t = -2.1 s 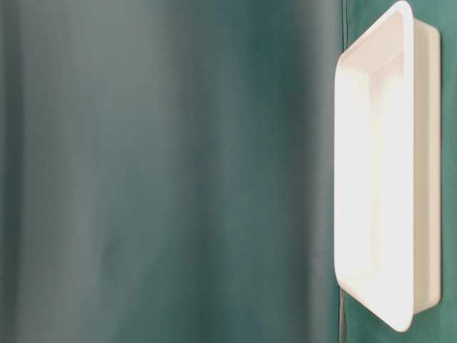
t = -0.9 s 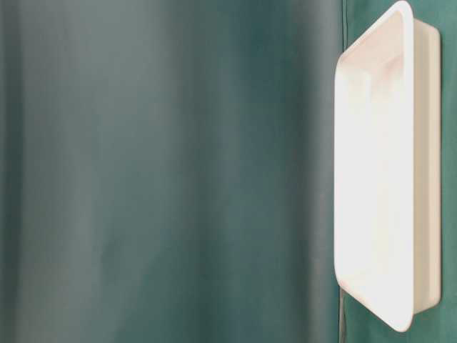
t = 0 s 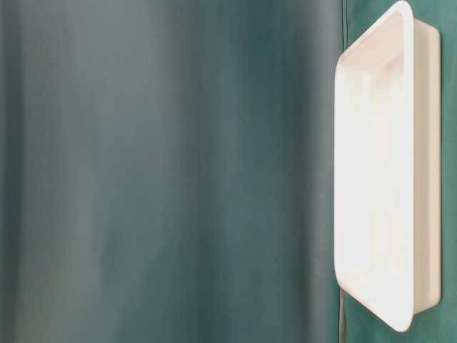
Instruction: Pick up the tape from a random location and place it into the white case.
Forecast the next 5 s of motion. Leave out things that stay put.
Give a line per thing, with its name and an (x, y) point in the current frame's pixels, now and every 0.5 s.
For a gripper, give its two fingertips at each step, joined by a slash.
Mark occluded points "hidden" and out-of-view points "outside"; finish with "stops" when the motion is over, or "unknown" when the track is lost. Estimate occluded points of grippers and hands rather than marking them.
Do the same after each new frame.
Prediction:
robot's left gripper: outside outside outside (88, 194)/(43, 226) (85, 77)/(36, 64) (69, 54)/(11, 31) (138, 41)/(100, 6) (162, 35)/outside (166, 35)/outside (178, 29)/outside (329, 45)/outside

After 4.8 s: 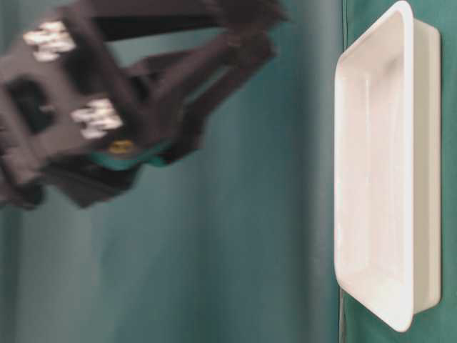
robot's left gripper: (264, 37)/outside (396, 49)/outside outside outside outside outside outside (326, 34)/(334, 23) (173, 37)/(167, 28) (139, 46)/(129, 37) (139, 47)/(130, 38)

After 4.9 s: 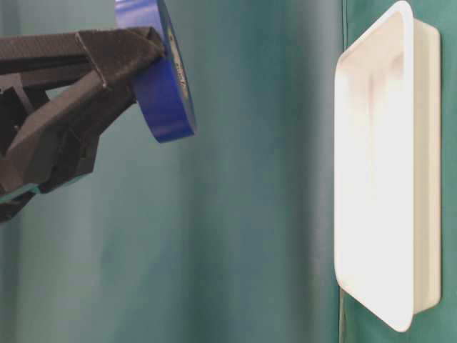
blue tape roll: (156, 66) (156, 66) (157, 72) (166, 108) (185, 162) (191, 177) (191, 177) (219, 176) (279, 175) (340, 174) (374, 179)
robot's left gripper: (139, 47)/(130, 38) (139, 46)/(130, 38) (140, 47)/(131, 39) (158, 99)/(154, 93) (177, 156)/(175, 149) (183, 163)/(182, 156) (182, 163)/(181, 156) (187, 164)/(186, 157) (275, 161)/(277, 154) (340, 161)/(345, 153) (369, 166)/(375, 158)

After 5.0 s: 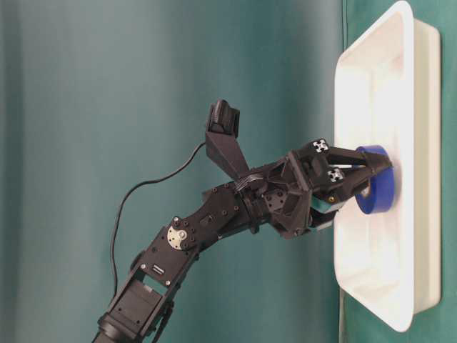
blue tape roll: (374, 179) (384, 177) stops
robot's left gripper: (369, 166)/(375, 158) (363, 172)/(381, 148) (356, 178)/(375, 153) (250, 174)/(255, 150) (214, 173)/(215, 150) (215, 170)/(216, 147) (209, 150)/(208, 135) (140, 191)/(122, 193) (85, 310)/(52, 342) outside outside

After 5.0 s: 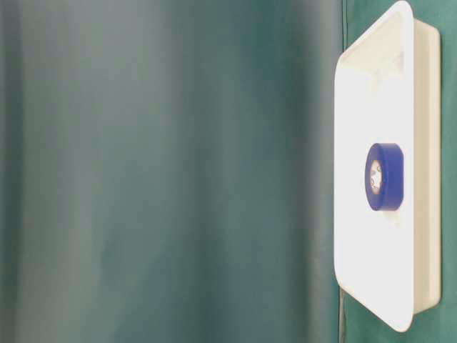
robot's right gripper: outside outside outside outside (178, 55)/(183, 104) (184, 308)/(185, 294) outside outside outside outside outside

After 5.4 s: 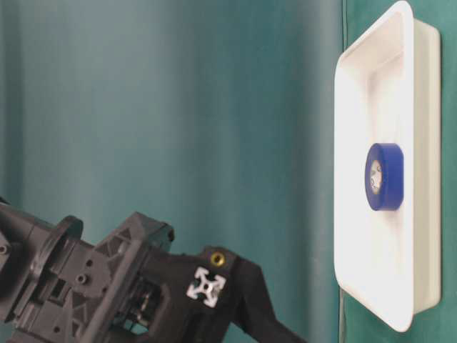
teal tape roll: hidden hidden hidden hidden hidden hidden hidden hidden (318, 329) (250, 329) (204, 329)

